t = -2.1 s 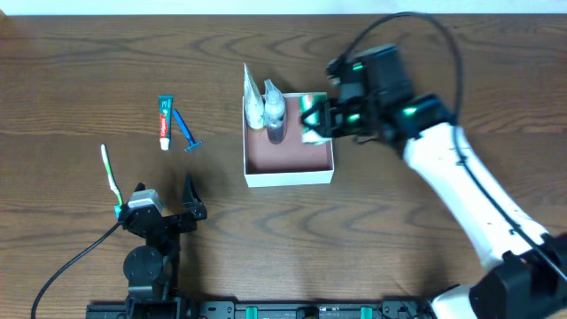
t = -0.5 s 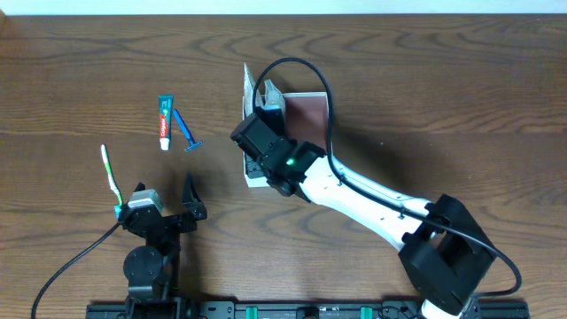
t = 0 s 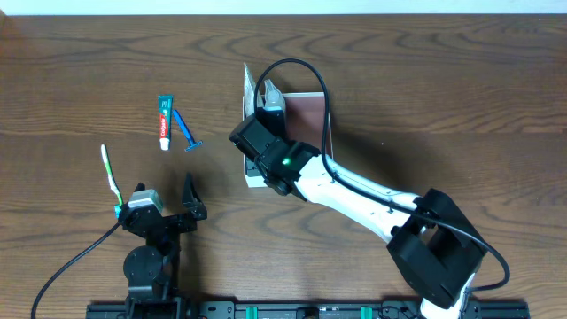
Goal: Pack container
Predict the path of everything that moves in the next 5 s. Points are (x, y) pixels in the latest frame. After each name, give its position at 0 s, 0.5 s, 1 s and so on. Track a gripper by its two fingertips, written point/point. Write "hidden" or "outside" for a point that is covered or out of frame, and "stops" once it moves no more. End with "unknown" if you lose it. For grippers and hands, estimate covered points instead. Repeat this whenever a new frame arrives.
robot's right gripper: (257, 151)/(272, 150) (255, 152)/(271, 150) (253, 152)/(274, 150) (252, 152)/(275, 150) (250, 149)/(273, 147) (251, 142)/(269, 140) stops

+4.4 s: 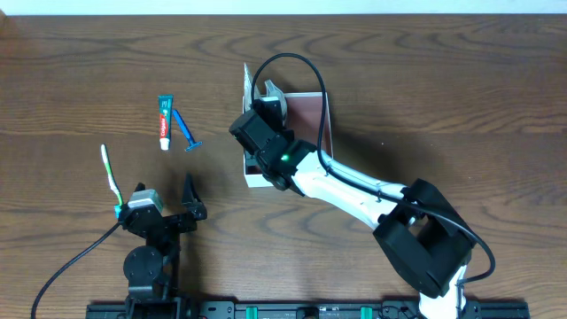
robot's left gripper: (143, 184)/(188, 176) (143, 184)/(188, 176) (143, 184)/(188, 176) (143, 184)/(188, 176) (143, 184)/(188, 176) (147, 190)/(190, 180) (125, 152)/(175, 138) (148, 137)/(193, 129) (134, 148)/(178, 137) (86, 184)/(123, 156) (91, 187)/(127, 160)
robot's right gripper: (256, 137)/(270, 135) (254, 137)/(270, 136) (251, 140)/(274, 136) (293, 117)/(332, 116) (401, 96)/(444, 117) (421, 105)/(462, 129) stops

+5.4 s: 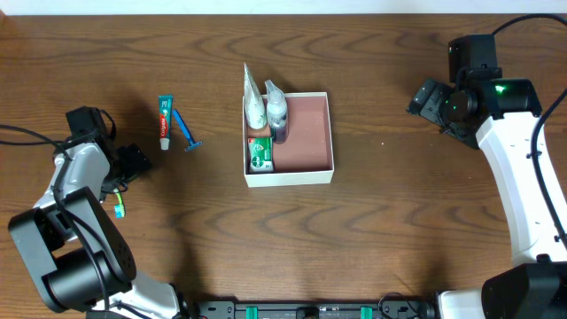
green and white toothbrush: (112, 181) (112, 181) (112, 181) (119, 176) (123, 172) (117, 155) (124, 147) (179, 130) (250, 116) (303, 111) (313, 109)
robot's left gripper: (104, 191)/(139, 168) (106, 188)/(141, 166) (109, 186)/(142, 165) (117, 183)/(140, 168) (128, 176)/(130, 175) (129, 167)/(130, 166) (124, 160)/(125, 159) (170, 128)/(172, 127) (269, 119)/(271, 119) (302, 117)/(304, 118) (312, 116)/(314, 116)

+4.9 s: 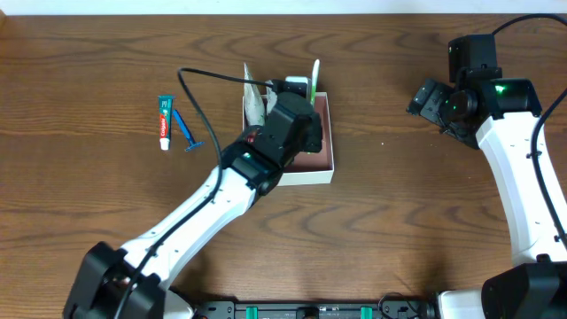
green and white toothbrush: (312, 108) (315, 113) (317, 120) (322, 125) hidden hidden (303, 144) stops
robot's left gripper: (310, 115)/(312, 115) (314, 121)/(316, 121) (315, 127)/(316, 127) (320, 133)/(321, 133) (313, 134)/(329, 135) (315, 128)/(332, 130) (223, 134)/(245, 136) (137, 116)/(168, 109) (140, 124)/(168, 120) (149, 133)/(176, 131) (150, 132)/(174, 130)

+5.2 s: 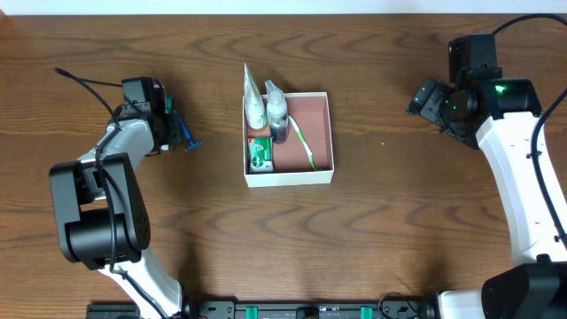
Colgate toothpaste tube: (165, 121) (165, 123) (161, 98) (199, 73) (291, 90) (310, 109) (305, 117) hidden (322, 144) stops
robot's left gripper: (156, 132)/(171, 130) (160, 133)/(168, 132) (151, 115)/(158, 113) (197, 87)/(205, 87) (286, 107)/(290, 109) (302, 123)/(306, 124) (296, 130)/(298, 130) (296, 132)/(308, 133) (299, 120)/(314, 122) (200, 104)/(219, 102) (169, 107)/(187, 102)

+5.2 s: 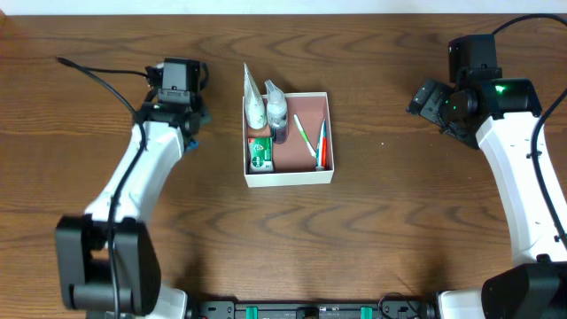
blue disposable razor: (186, 130) (186, 130) hidden hidden hidden hidden hidden hidden hidden (279, 106) hidden
robot's left gripper: (171, 115)/(188, 108) (176, 129)/(191, 123) (179, 137)/(195, 132) (180, 138)/(195, 133) (182, 136)/(197, 131) (182, 139)/(197, 133) (187, 140)/(193, 138) (189, 137)/(190, 137) (200, 102)/(201, 102) (290, 133)/(291, 133) (302, 143)/(303, 143)

